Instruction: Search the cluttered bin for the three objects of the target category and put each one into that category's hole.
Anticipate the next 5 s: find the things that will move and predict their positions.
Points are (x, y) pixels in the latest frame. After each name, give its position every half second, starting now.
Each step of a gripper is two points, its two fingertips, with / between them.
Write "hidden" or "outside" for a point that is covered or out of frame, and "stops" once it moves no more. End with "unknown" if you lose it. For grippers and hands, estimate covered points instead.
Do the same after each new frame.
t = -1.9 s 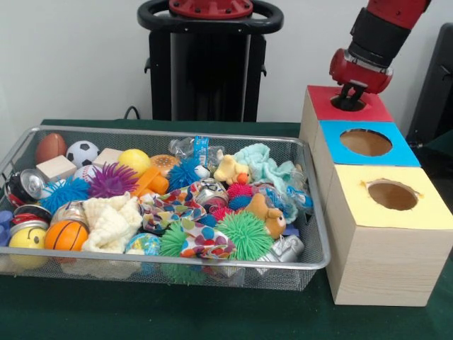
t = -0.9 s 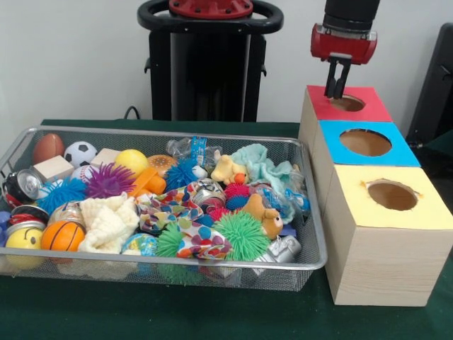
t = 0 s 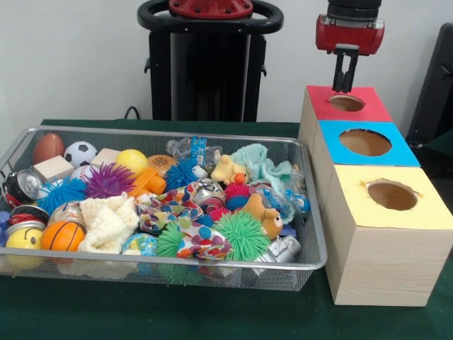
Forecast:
gripper: (338, 92)/(338, 92) (326, 107)/(326, 107) (326, 109)/(326, 109) (326, 109)/(326, 109) (327, 109)/(327, 109) (338, 84)/(338, 84) (367, 53)/(367, 53) (367, 54)/(367, 54) (358, 60)/(358, 60) (361, 58)/(361, 58) (346, 61)/(346, 61)

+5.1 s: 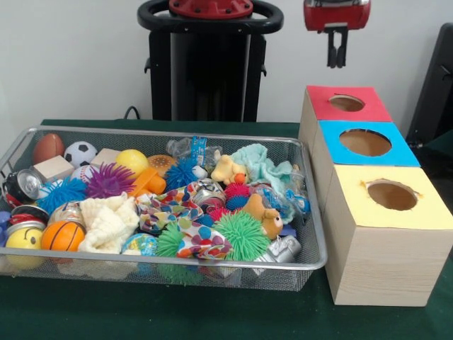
gripper: (327, 72)/(327, 72) (288, 106)/(288, 106) (279, 139)/(279, 139) (297, 180)/(297, 180) (275, 196)/(275, 196) (243, 198)/(238, 197) (254, 205)/(224, 198) (262, 209)/(231, 201) (257, 209)/(227, 200) (243, 211)/(214, 202) (228, 209)/(200, 199)

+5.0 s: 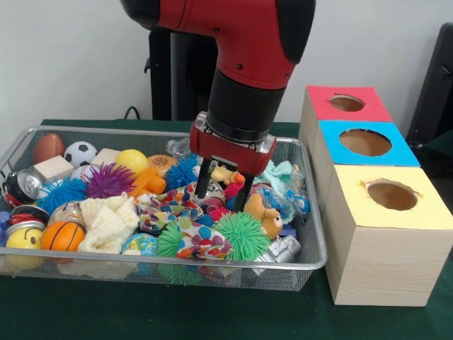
gripper: (228, 209)/(200, 199) (241, 204)/(214, 193) (305, 198)/(278, 190) (295, 197)/(269, 190) (262, 203)/(237, 196) (274, 204)/(250, 197) (275, 200)/(251, 193) (269, 201)/(245, 193) (257, 203)/(233, 194) (259, 204)/(235, 195) (266, 205)/(241, 197)

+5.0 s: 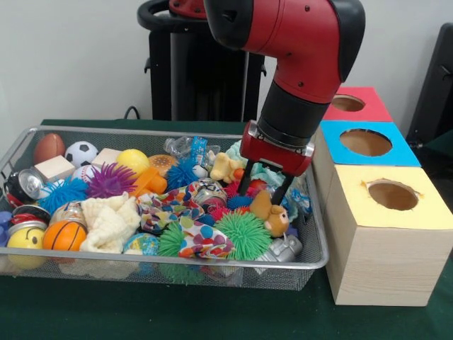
brown plush monkey: (270, 213) (271, 215) (280, 217) (281, 218) (281, 217) (283, 206) (272, 162) (265, 124) (299, 110) (335, 101) (344, 96)
gripper: (266, 205)/(242, 197) (268, 208)/(244, 199) (280, 213)/(255, 205) (273, 212)/(273, 212) (273, 212)/(273, 212) (275, 201)/(275, 201) (265, 144)/(265, 144) (245, 113)/(245, 113) (304, 102)/(304, 102) (341, 98)/(341, 98) (335, 93)/(335, 93)

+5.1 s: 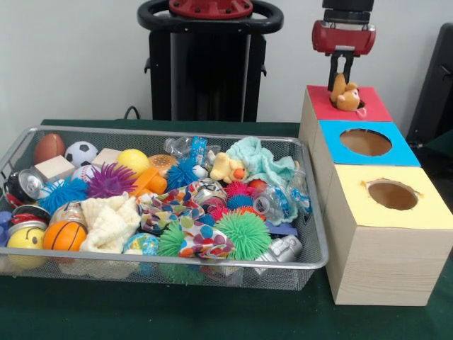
brown plush monkey: (345, 95) (345, 90) (343, 82) (340, 75) hidden hidden hidden hidden hidden hidden hidden
gripper: (334, 92)/(334, 92) (335, 89)/(335, 89) (331, 82)/(330, 82) (326, 76)/(306, 74) (312, 62)/(293, 58) (316, 46)/(297, 41) (304, 54)/(284, 49) (293, 62)/(272, 57) (329, 61)/(305, 57) (363, 61)/(339, 59) (361, 63)/(338, 61)

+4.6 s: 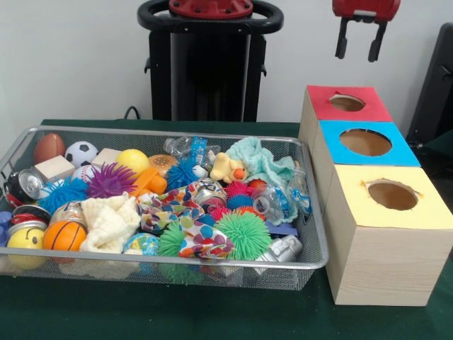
gripper: (365, 61)/(342, 59) (356, 66)/(334, 63) (350, 71)/(328, 68) (351, 69)/(329, 66) (354, 68)/(332, 65) (354, 68)/(333, 65) (354, 77)/(333, 74) (365, 78)/(346, 76) (362, 81)/(344, 80) (335, 77)/(317, 76) (315, 70)/(298, 68)

